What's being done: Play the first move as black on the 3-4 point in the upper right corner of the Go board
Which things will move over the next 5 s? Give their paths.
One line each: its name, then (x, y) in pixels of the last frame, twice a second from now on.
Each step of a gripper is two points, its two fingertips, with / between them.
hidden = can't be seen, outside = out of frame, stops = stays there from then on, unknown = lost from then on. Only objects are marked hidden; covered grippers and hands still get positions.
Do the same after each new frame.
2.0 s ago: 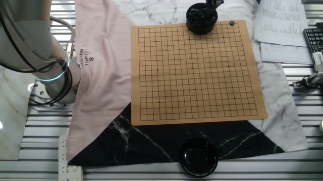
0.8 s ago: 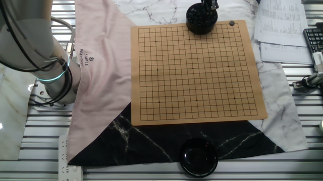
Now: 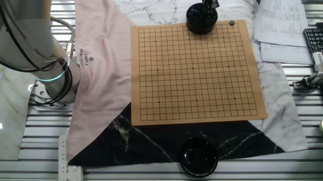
gripper: (205, 12)/(205, 13) (205, 11)/(206, 14) (202, 13)/(203, 16) (202, 13)/(203, 17) (202, 14)/(203, 17) (203, 13)/(203, 15) (202, 12)/(203, 15) (200, 13)/(201, 16) (199, 13)/(201, 16) (198, 13)/(200, 16) (196, 13)/(198, 16)

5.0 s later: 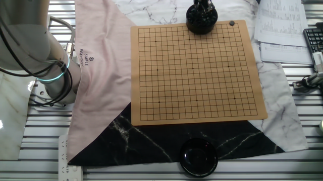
black Go stone: (201, 18) (202, 16) (207, 9) (214, 9) (214, 12) (215, 12) (215, 12) (216, 13) (222, 23) (228, 32) (231, 36)
gripper: (196, 13)/(198, 16) (201, 12)/(201, 12) (207, 8)/(208, 9) (215, 9)/(215, 10) (214, 12)/(214, 12) (214, 12)/(214, 13) (214, 12)/(215, 12) (215, 14)/(215, 15) (221, 26)/(221, 26) (228, 32)/(228, 32) (230, 36)/(230, 37)

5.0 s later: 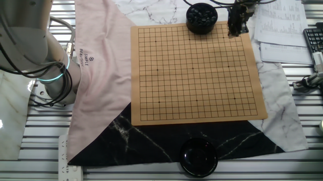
black Go stone: (231, 36) (230, 38) (229, 40) (228, 41) stops
gripper: (231, 37)/(231, 37) (230, 40)/(230, 40) (229, 41)/(229, 42) (228, 42)/(228, 42) (227, 43)/(227, 43) stops

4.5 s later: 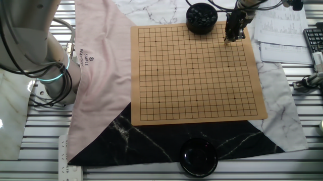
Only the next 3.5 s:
gripper: (226, 42)/(226, 42) (226, 42)/(226, 43) (225, 42)/(226, 43) (226, 38)/(228, 45) (228, 29)/(232, 44) (231, 26)/(233, 33) (236, 20)/(236, 21) (236, 18)/(236, 18)

